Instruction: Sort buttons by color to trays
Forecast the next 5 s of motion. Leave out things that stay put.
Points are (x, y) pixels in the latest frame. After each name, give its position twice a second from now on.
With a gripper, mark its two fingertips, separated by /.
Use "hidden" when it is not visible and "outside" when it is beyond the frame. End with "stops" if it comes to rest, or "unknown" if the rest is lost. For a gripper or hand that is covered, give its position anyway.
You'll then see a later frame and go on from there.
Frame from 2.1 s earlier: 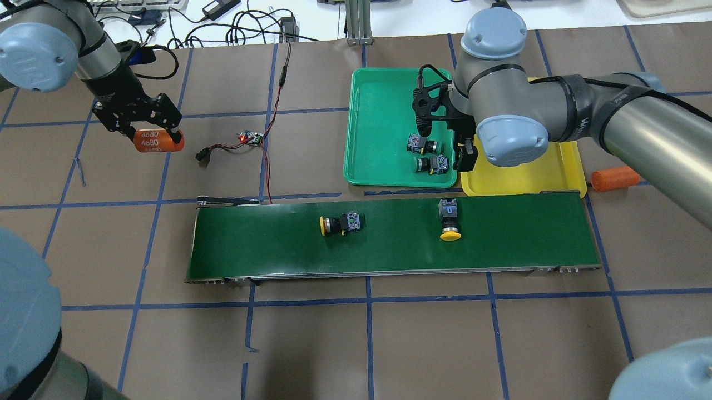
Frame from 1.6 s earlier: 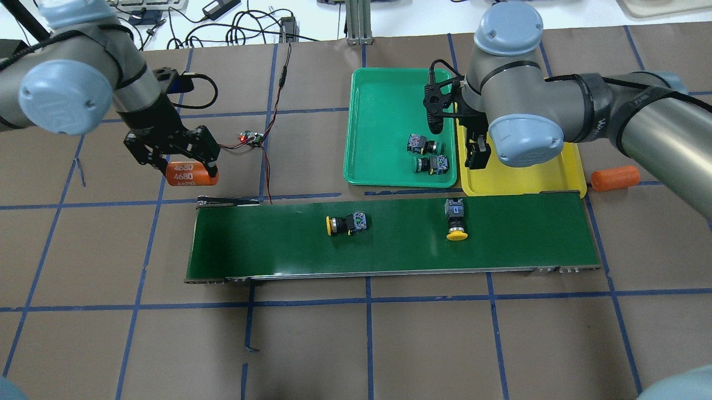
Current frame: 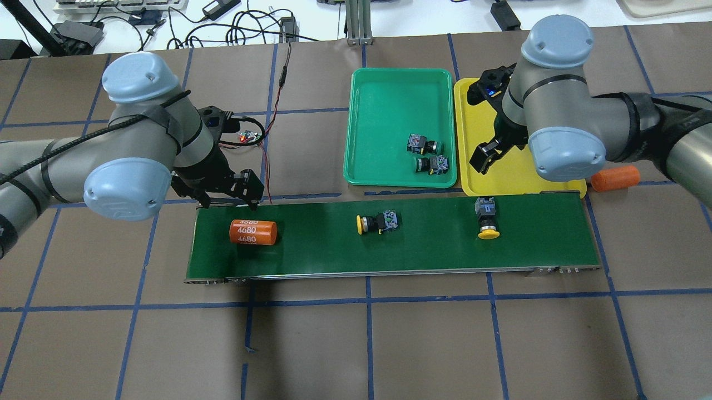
orange cylinder marked 4680: (253, 232) (262, 234) (269, 234) (277, 233) (288, 234) (298, 234) (308, 233) (316, 233) (327, 233) (336, 233) (345, 233)
yellow push button: (487, 218) (497, 218) (504, 217) (509, 210) (505, 167) (503, 145) (504, 145) (504, 146) hidden hidden hidden
yellow push button: (377, 222) (387, 222) (394, 222) (402, 221) (413, 220) (424, 220) (434, 219) (442, 219) (452, 219) (461, 219) (469, 219)
robot's left gripper: (209, 200)/(253, 202) (168, 135)/(219, 137) (146, 114)/(202, 117) (148, 116)/(203, 118) (150, 119)/(205, 121) (153, 119)/(208, 121) (152, 118)/(207, 121) (150, 118)/(205, 120) (149, 127)/(205, 128) (145, 134)/(202, 134) (145, 134)/(202, 134)
robot's right gripper: (483, 171)/(518, 151) (483, 202)/(524, 190) (485, 210)/(521, 201) (496, 204)/(511, 200) (495, 157)/(510, 154) (501, 133)/(516, 130) (495, 135)/(535, 128) (501, 183)/(542, 170) (501, 219)/(538, 198) (487, 227)/(518, 199) (472, 232)/(489, 196)

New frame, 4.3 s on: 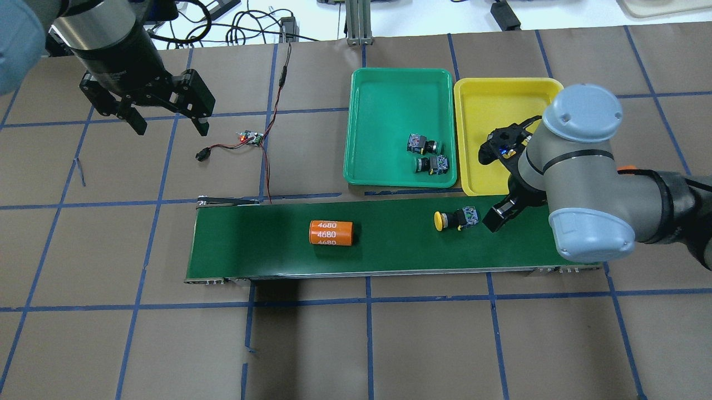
orange cylinder marked 4680: (332, 233) (341, 233) (350, 232) (360, 232) (370, 231) (379, 231) (389, 230) (398, 230) (407, 230) (415, 230) (424, 230)
yellow push button: (456, 219) (465, 219) (474, 219) (483, 219) (493, 218) (500, 216) (504, 211) (506, 205) (501, 189) (497, 173) (495, 176)
robot's right gripper: (494, 225)/(528, 200) (481, 229)/(507, 198) (472, 236)/(480, 197) (483, 236)/(483, 195) (498, 235)/(493, 195) (513, 228)/(507, 201) (512, 224)/(507, 206) (511, 207)/(507, 189) (506, 161)/(503, 146) (506, 161)/(501, 138) (515, 142)/(503, 107)

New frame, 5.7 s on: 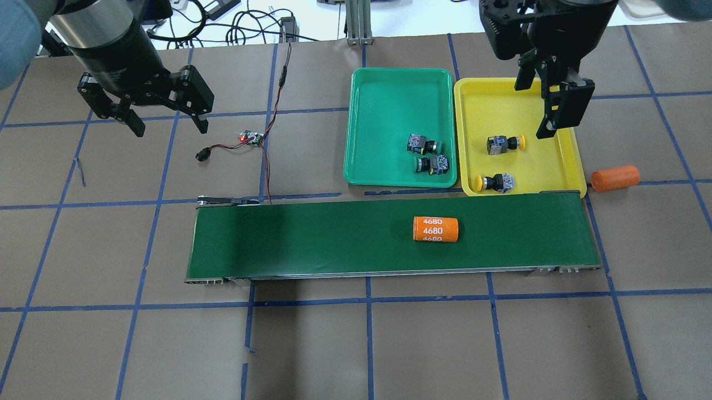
orange cylinder marked 4680: (435, 229) (444, 229) (454, 228) (462, 228) (471, 228) (480, 228) (488, 227) (497, 227) (505, 227) (514, 226) (523, 226)
robot's right gripper: (541, 136)/(522, 91) (532, 139)/(520, 91) (521, 134)/(539, 89) (508, 116)/(552, 81) (500, 101)/(562, 85) (495, 93)/(563, 96) (491, 100)/(557, 101) (489, 122)/(553, 121) (485, 113)/(547, 112) (488, 114)/(550, 113) (489, 122)/(552, 120)

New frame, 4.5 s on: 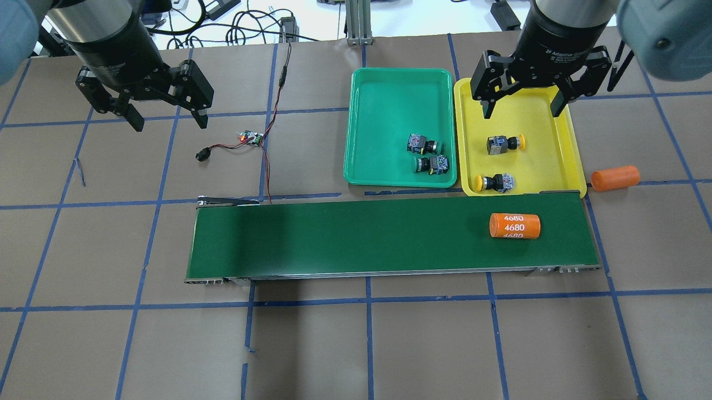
orange cylinder marked 4680: (515, 226) (524, 226) (534, 225) (541, 224) (551, 224) (562, 223) (571, 223) (581, 223) (591, 223) (618, 236) (642, 248)
robot's right gripper: (488, 114)/(550, 113) (489, 122)/(552, 120) (489, 122)/(551, 121) (490, 123)/(552, 121) (498, 125)/(561, 122) (501, 128)/(565, 124) (499, 130)/(562, 126) (499, 129)/(563, 126) (486, 127)/(548, 126) stops

